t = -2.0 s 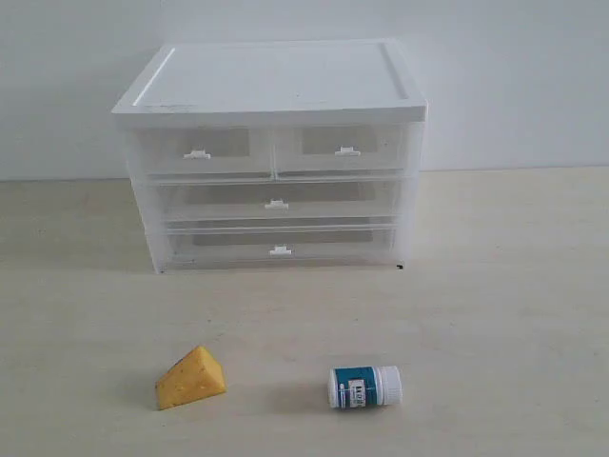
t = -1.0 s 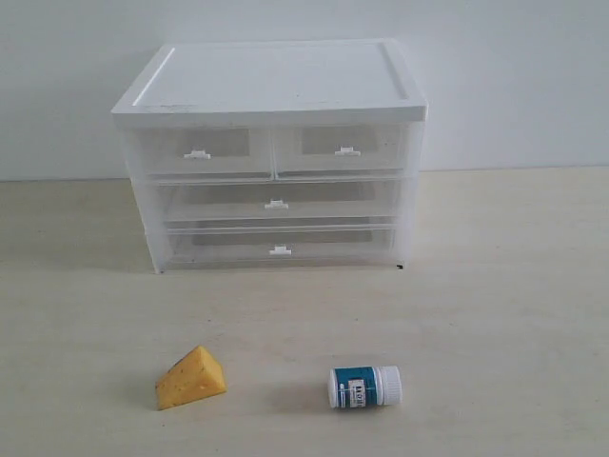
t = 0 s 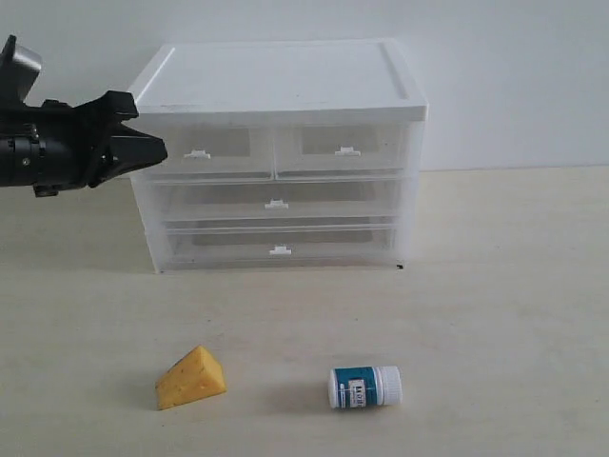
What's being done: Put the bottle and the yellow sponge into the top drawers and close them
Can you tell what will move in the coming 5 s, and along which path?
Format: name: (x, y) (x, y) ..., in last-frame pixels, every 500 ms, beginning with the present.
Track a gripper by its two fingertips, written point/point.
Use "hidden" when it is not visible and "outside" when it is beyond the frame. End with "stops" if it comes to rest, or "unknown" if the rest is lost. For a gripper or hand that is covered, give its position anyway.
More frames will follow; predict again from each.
small clear plastic drawer: (340, 143) (340, 143) (340, 143) (340, 143) (340, 143) (340, 143) (340, 143) (341, 145) (344, 152) stops
robot's left gripper: (162, 154)/(164, 152) (153, 133)/(156, 131) (163, 150)/(165, 149) (165, 147)/(167, 146) (179, 137)/(181, 137) (175, 139)/(197, 137) (174, 139)/(196, 137) (174, 139)/(196, 137) (177, 149)/(198, 147) stops
robot's right gripper: outside (465, 229)/(465, 229) (403, 153)/(403, 154) (392, 183)/(392, 183) (371, 162)/(371, 162) (346, 140)/(354, 174) (334, 147)/(335, 170) (333, 153)/(333, 154) (339, 166)/(339, 167) (348, 192)/(348, 192) (349, 161)/(356, 205)

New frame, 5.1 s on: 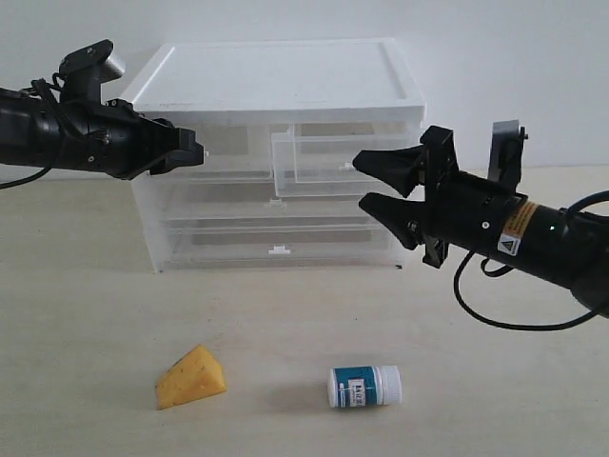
small clear plastic drawer: (345, 155) (345, 155) (345, 155) (342, 153) (342, 152) (342, 152) (341, 150) (341, 149) (340, 149) (341, 164) (345, 175)
robot's right gripper: (355, 160)/(360, 197) (352, 143)/(357, 180) (356, 145)/(361, 183) (351, 146)/(353, 184) (341, 151)/(343, 172) (346, 153)/(347, 172) (342, 151)/(344, 170) (341, 161)/(342, 164) (336, 166)/(337, 167) (337, 188)/(337, 189) (345, 205)/(345, 205)

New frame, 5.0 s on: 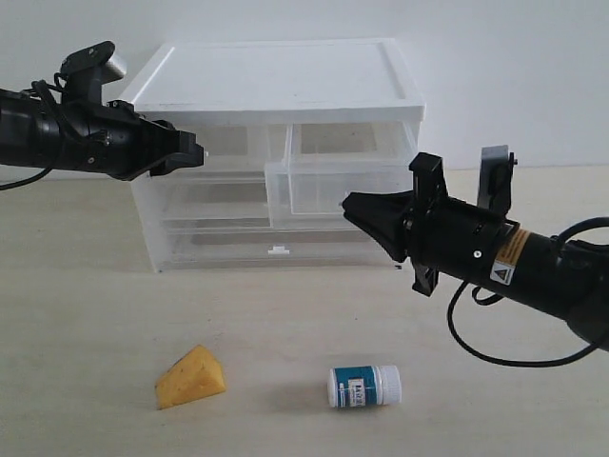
white bottle with teal label: (365, 387) (365, 387) (365, 387) (365, 387) (365, 387) (365, 387) (365, 387) (336, 276) (316, 161) (335, 111) (348, 183)
robot's right gripper: (345, 205)/(345, 205) (341, 211)/(342, 215) (312, 243)/(325, 274) (319, 321)/(338, 331) (329, 387)/(351, 337) (344, 404)/(358, 347) (352, 418)/(364, 364) (338, 411)/(350, 376) (296, 159)/(324, 139) (313, 116)/(343, 106) (318, 132)/(369, 126)

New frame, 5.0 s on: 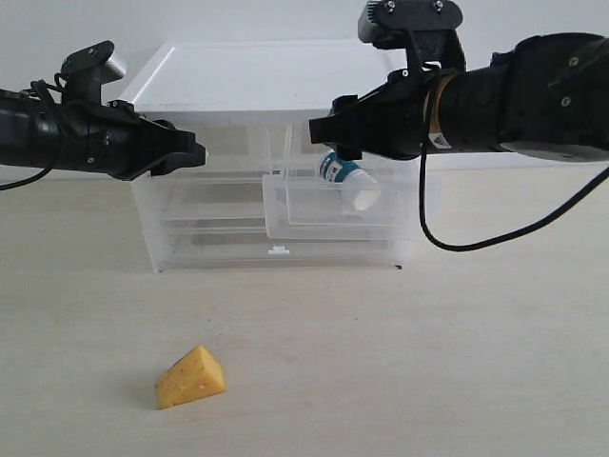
white bottle with teal label: (348, 183) (348, 183) (348, 183) (348, 182) (348, 180) (347, 179) (347, 179) hidden (339, 132) stops
small clear plastic drawer: (349, 182) (349, 182) (349, 182) (349, 180) (349, 179) (349, 177) (349, 177) (345, 173) (340, 155) (339, 143) (339, 143)
robot's right gripper: (318, 132)/(369, 126) (322, 108)/(382, 100) (316, 230)/(379, 219) (317, 249)/(376, 240) (310, 236)/(364, 232) (321, 214)/(374, 215) (340, 207)/(396, 207) (325, 187)/(382, 187) (317, 91)/(375, 80) (327, 98)/(384, 85) (374, 155)/(375, 155)

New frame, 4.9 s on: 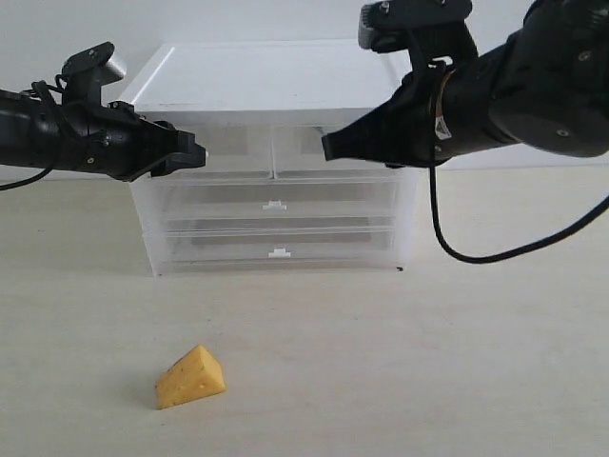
small clear plastic drawer: (203, 146) (203, 146) (203, 146) (203, 146) (203, 146) (203, 146) (203, 146) (201, 160) (198, 177) (195, 188) (193, 197)
robot's left gripper: (182, 154)/(203, 153) (183, 156)/(204, 155) (179, 159)/(200, 160) (184, 156)/(205, 153) (184, 162)/(194, 144) (199, 161)/(205, 141) (201, 159)/(203, 156) (201, 180)/(201, 177) (193, 214)/(194, 211) (193, 244)/(194, 242) (189, 252)/(196, 235)
robot's right gripper: (372, 140)/(381, 138) (335, 154)/(354, 150) (317, 149)/(339, 144) (325, 145)/(348, 141) (326, 146)/(348, 141) (326, 146)/(348, 141) (327, 145)/(349, 141) (323, 147)/(345, 142) stops

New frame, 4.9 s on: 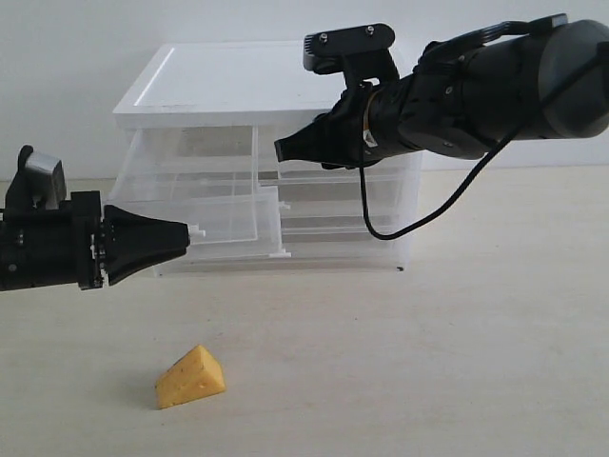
yellow wedge sponge: (191, 380) (191, 380) (191, 380) (191, 380) (191, 380) (196, 378) (206, 371) (210, 365) stops
robot's left gripper: (191, 247)/(194, 238) (189, 284)/(200, 268) (161, 349)/(183, 352) (174, 364)/(199, 382) (179, 358)/(202, 379) (185, 359)/(209, 385) (185, 372)/(198, 385) (188, 374)/(198, 384) (185, 369)/(218, 395) (158, 389)/(191, 417) (57, 377)/(104, 397)
robot's right gripper: (319, 147)/(340, 142) (319, 148)/(341, 142) (320, 147)/(341, 142) (320, 147)/(342, 142) (320, 148)/(342, 142) (320, 148)/(342, 142) (320, 148)/(342, 142) (326, 149)/(348, 143) (332, 153)/(354, 147) (360, 207)/(385, 201) (211, 362)/(272, 348)

